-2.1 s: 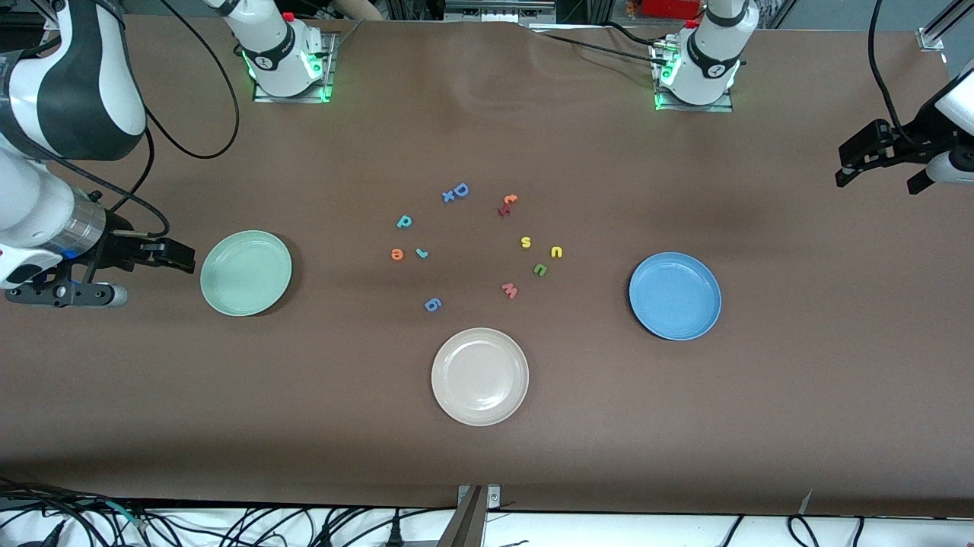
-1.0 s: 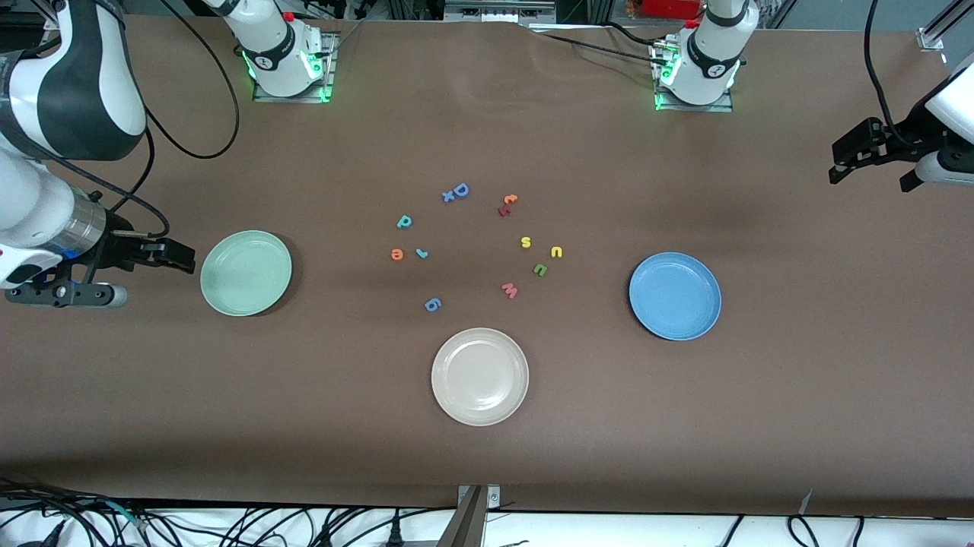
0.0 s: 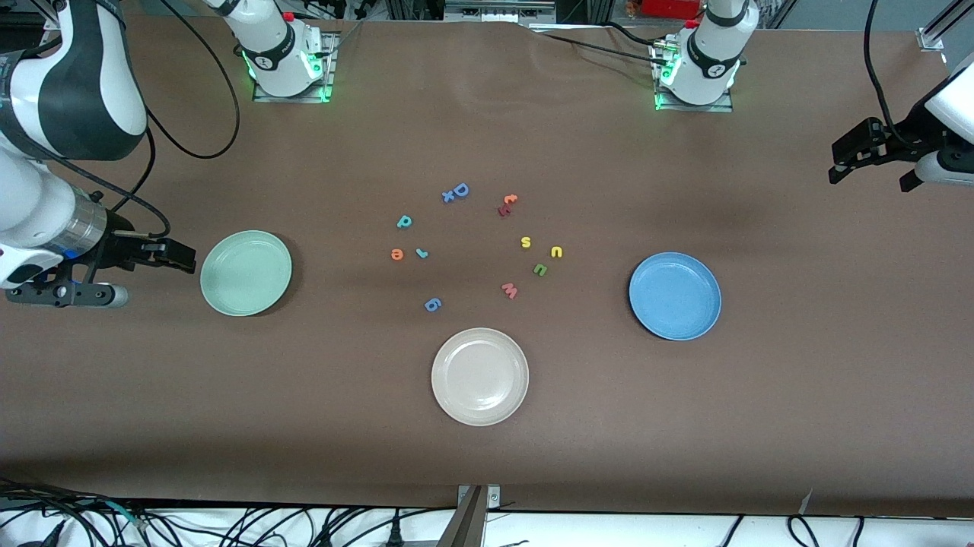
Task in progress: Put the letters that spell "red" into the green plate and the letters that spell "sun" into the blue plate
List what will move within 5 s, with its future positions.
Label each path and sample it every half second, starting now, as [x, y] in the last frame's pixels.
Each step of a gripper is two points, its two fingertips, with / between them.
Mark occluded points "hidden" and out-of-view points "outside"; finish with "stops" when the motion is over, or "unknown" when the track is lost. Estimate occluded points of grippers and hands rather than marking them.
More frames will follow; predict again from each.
robot's left gripper: [833, 178]/[899, 185] [826, 182]/[891, 190] [817, 182]/[882, 191] [813, 181]/[878, 191] [817, 178]/[881, 187] [816, 177]/[881, 186] [814, 172]/[878, 180] [813, 171]/[876, 180] [799, 167]/[862, 178] [793, 169]/[855, 180] [773, 175]/[833, 187]
robot's right gripper: [136, 266]/[191, 268] [136, 266]/[191, 268] [137, 264]/[192, 267] [140, 259]/[195, 261] [140, 259]/[195, 261] [144, 259]/[198, 261] [149, 259]/[203, 260] [159, 258]/[213, 260] [195, 249]/[248, 254] [262, 227]/[310, 238] [326, 216]/[368, 230]

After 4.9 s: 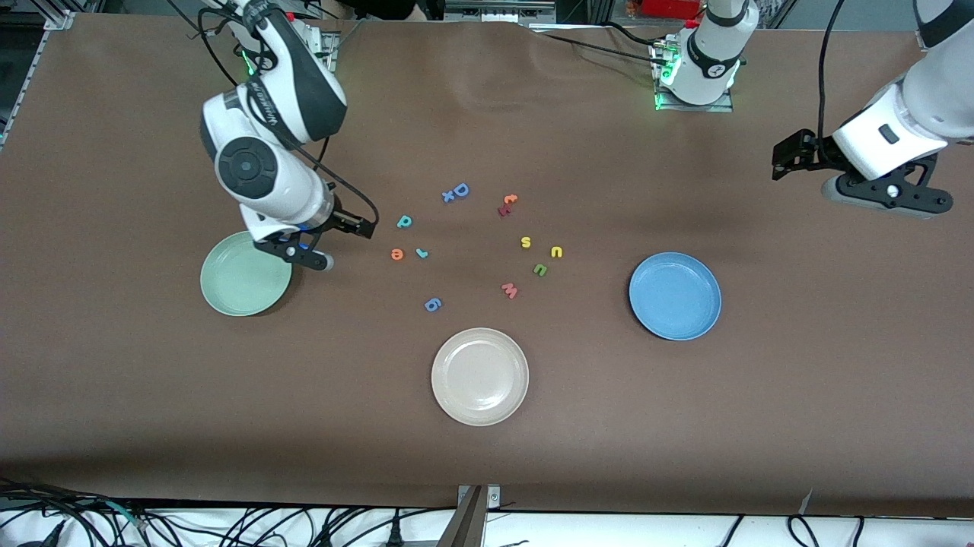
robot's left gripper: [777, 174]/[836, 186] [767, 177]/[826, 190] [767, 177]/[826, 190] [766, 178]/[824, 191] [710, 207]/[762, 223] [612, 248]/[659, 259] [558, 259]/[600, 263] [550, 250]/[590, 254] [541, 253]/[578, 256] [546, 255]/[569, 257] [544, 250]/[561, 251]
robot's right gripper: [321, 217]/[363, 231] [366, 208]/[402, 224] [382, 206]/[415, 222] [391, 206]/[421, 218] [391, 217]/[421, 227] [393, 222]/[415, 229] [398, 225]/[408, 228] [386, 230]/[396, 233] [312, 248]/[324, 251] [233, 263]/[245, 264] [226, 270]/[237, 271]

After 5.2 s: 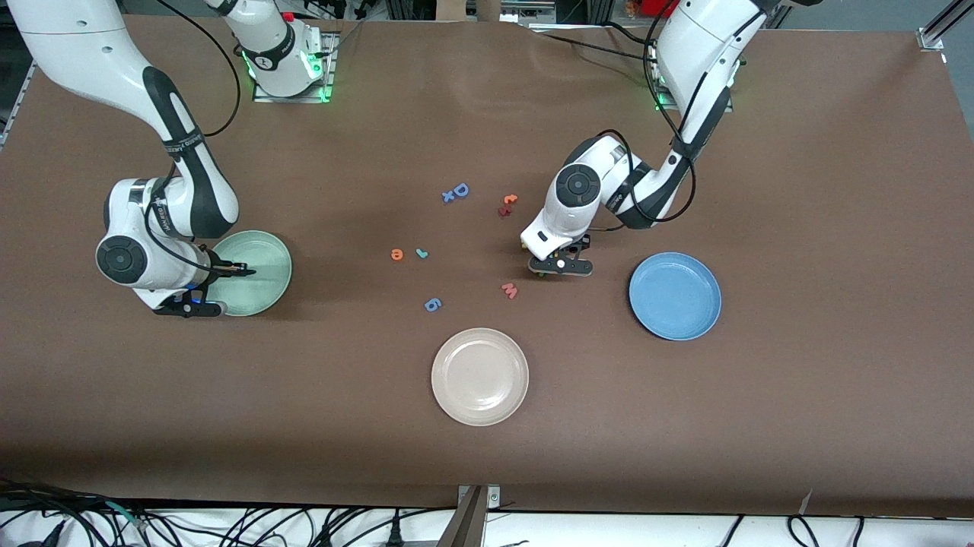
robot's left gripper: [547, 250]/[558, 251] [555, 251]/[566, 252] [617, 281]/[628, 284] [658, 302]/[669, 307] [648, 301]/[676, 313] [612, 280]/[650, 300] [544, 254]/[580, 270] [524, 263]/[560, 278] [524, 262]/[554, 275] [533, 269]/[543, 273] [544, 273]/[554, 277]
robot's right gripper: [222, 270]/[241, 271] [230, 274]/[270, 277] [293, 254]/[333, 263] [353, 239]/[391, 249] [377, 241]/[412, 250] [375, 247]/[410, 255] [383, 249]/[407, 255] [389, 251]/[406, 255] [392, 252]/[403, 255] [336, 256]/[349, 259] [260, 265]/[273, 267]

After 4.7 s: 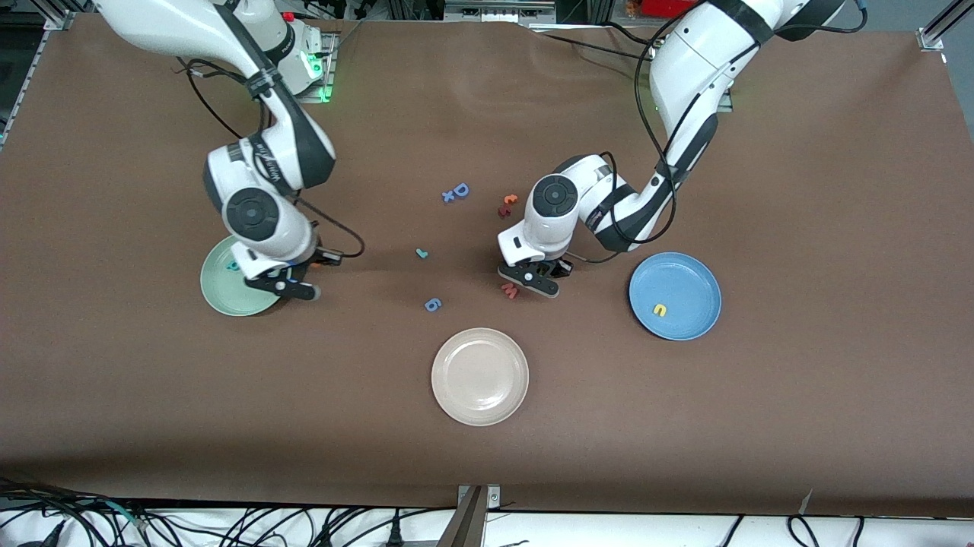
robot's left gripper: [533, 269]/[543, 273] [559, 277]/[570, 281] [641, 285]/[652, 291] [663, 276]/[673, 283] [657, 273]/[675, 284] [659, 262]/[696, 285] [635, 250]/[672, 271] [581, 239]/[621, 250] [526, 237]/[565, 239] [511, 237]/[546, 239] [517, 240]/[540, 241]
robot's right gripper: [310, 258]/[323, 261] [246, 265]/[259, 267] [239, 266]/[258, 269] [244, 266]/[280, 272] [320, 245]/[357, 258] [389, 232]/[425, 246] [402, 239]/[436, 250] [404, 242]/[436, 253] [412, 245]/[430, 251] [416, 247]/[427, 251] [397, 253]/[409, 257]

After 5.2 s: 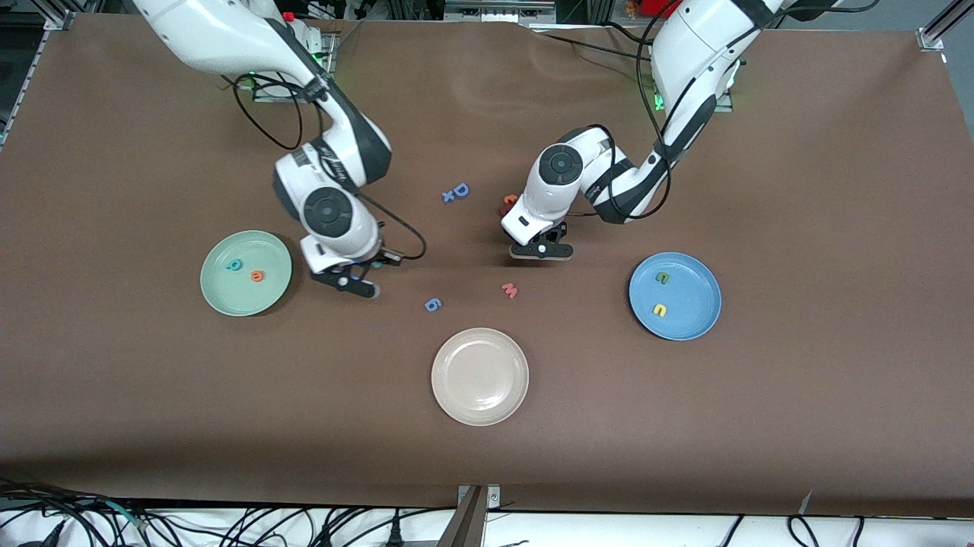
robot's left gripper: [522, 241]/[535, 241] [527, 240]/[536, 240] [573, 245]/[583, 246] [670, 281]/[680, 286] [682, 297]/[692, 302] [677, 289]/[707, 307] [690, 247]/[735, 269] [759, 209]/[823, 230] [810, 197]/[878, 211] [796, 189]/[862, 200] [799, 179]/[867, 189]
robot's right gripper: [369, 256]/[381, 260] [279, 266]/[292, 269] [245, 249]/[259, 251] [232, 246]/[266, 251] [212, 248]/[256, 256] [182, 235]/[232, 245] [158, 241]/[212, 244] [140, 251]/[195, 254] [95, 204]/[155, 209] [45, 191]/[105, 202] [23, 187]/[82, 201]

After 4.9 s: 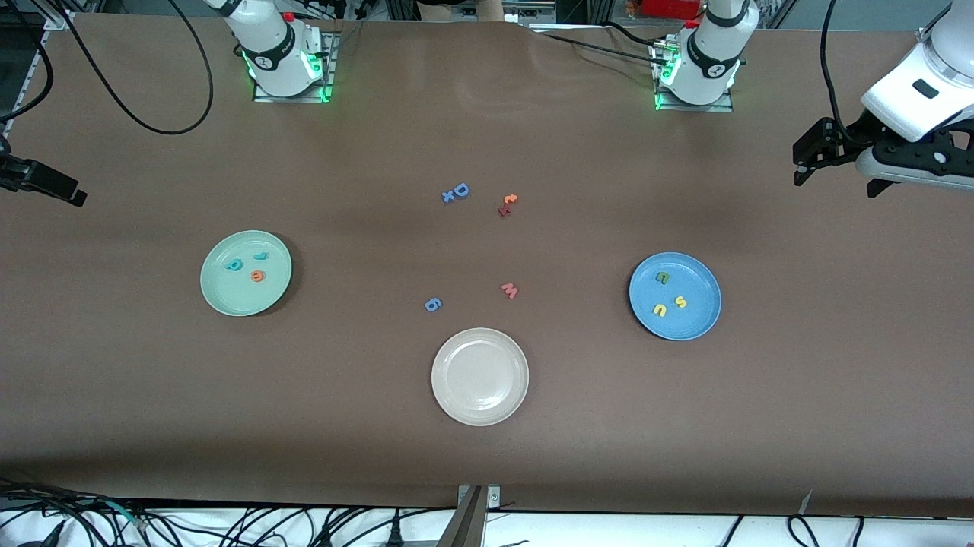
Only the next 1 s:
robot's right gripper: [24, 188]/[83, 201] [28, 188]/[87, 201] [46, 191]/[105, 202]

